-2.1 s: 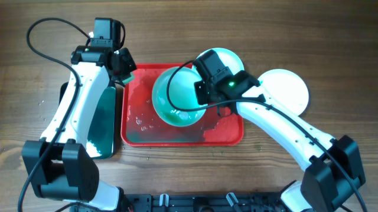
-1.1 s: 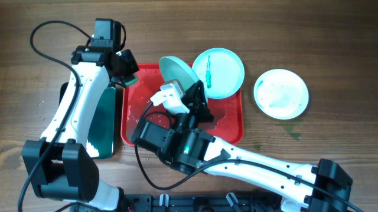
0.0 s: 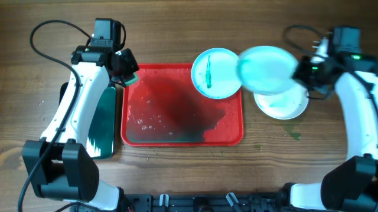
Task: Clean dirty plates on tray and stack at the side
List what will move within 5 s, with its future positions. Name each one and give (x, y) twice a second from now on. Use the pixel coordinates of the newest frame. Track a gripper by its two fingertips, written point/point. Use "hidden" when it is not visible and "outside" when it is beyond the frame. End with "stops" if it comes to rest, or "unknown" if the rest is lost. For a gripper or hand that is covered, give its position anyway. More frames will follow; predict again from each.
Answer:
light blue plate: (268, 70) (285, 94) stops
light blue plate: (218, 73) (218, 73) (218, 73) (207, 81) (190, 94) (185, 95) (173, 96) (170, 98) (169, 96) stops
green sponge: (130, 78) (130, 78) (130, 78) (130, 78) (130, 78) (139, 80) (162, 86) (165, 91) (168, 104) (175, 93) (171, 87)
robot's left gripper: (127, 69)/(127, 69) (127, 69)/(127, 69) (127, 69)/(127, 69) (127, 69)/(127, 69) (127, 69)/(127, 69) (127, 69)/(127, 69) (157, 77)/(157, 77) (163, 81)/(163, 81) (177, 111)/(177, 111) (148, 82)/(148, 82) (180, 104)/(180, 104)
robot's right gripper: (298, 79)/(298, 79) (312, 106)/(316, 110) (250, 80)/(257, 83) (221, 99)/(224, 100) (210, 87)/(225, 84) (196, 94)/(202, 95) (195, 96)/(195, 96) stops

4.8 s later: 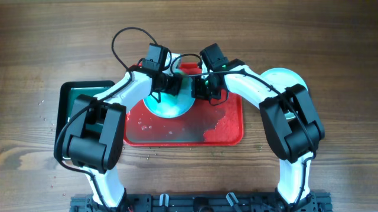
light blue plate: (169, 94) (167, 93) (167, 94) (169, 96) (168, 96) (167, 96) (166, 96) (167, 95) (169, 94) (168, 97) (179, 95)
green sponge: (178, 83) (159, 92) (162, 95) (180, 95) (177, 93) (168, 90) (160, 87) (171, 86) (183, 87) (182, 96) (165, 83)
robot's left gripper: (179, 86)/(179, 86) (163, 108)/(163, 108) (157, 74)/(157, 74) (187, 90)/(187, 90) (169, 111)/(169, 111) (160, 78)/(160, 78) (152, 80)/(152, 80) (173, 112)/(173, 112) (170, 80)/(170, 80) (179, 111)/(179, 111) (156, 71)/(156, 71)

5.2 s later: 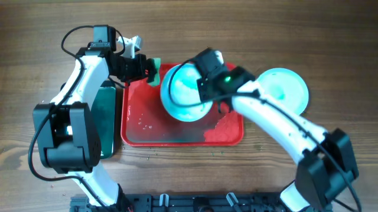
light blue plate: (187, 92) (203, 77) (204, 74) (245, 74) (286, 75) (281, 92) stops
green sponge: (154, 72) (151, 76) (151, 76) (151, 76) (151, 77) (129, 83) (94, 104) (89, 119) stops
robot's left gripper: (155, 72)/(155, 72) (152, 76)/(152, 76) (152, 76)/(152, 76) (152, 76)/(152, 76) (151, 76)/(151, 76) (130, 71)/(130, 71) (80, 104)/(81, 104) (55, 100)/(78, 77) (39, 93)/(63, 66) stops
robot's right gripper: (213, 86)/(213, 86) (217, 74)/(217, 74) (216, 71)/(216, 71) (193, 94)/(193, 94) (316, 91)/(316, 91) (291, 103)/(308, 116) (255, 82)/(282, 90) (258, 80)/(286, 86) (305, 108)/(347, 109) (272, 95)/(306, 90) (263, 110)/(293, 106)

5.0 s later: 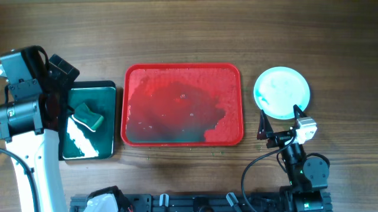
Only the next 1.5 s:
robot's left gripper: (39, 94)/(63, 66) (53, 91)/(87, 70) (87, 106)/(120, 103) (93, 114)/(123, 110)

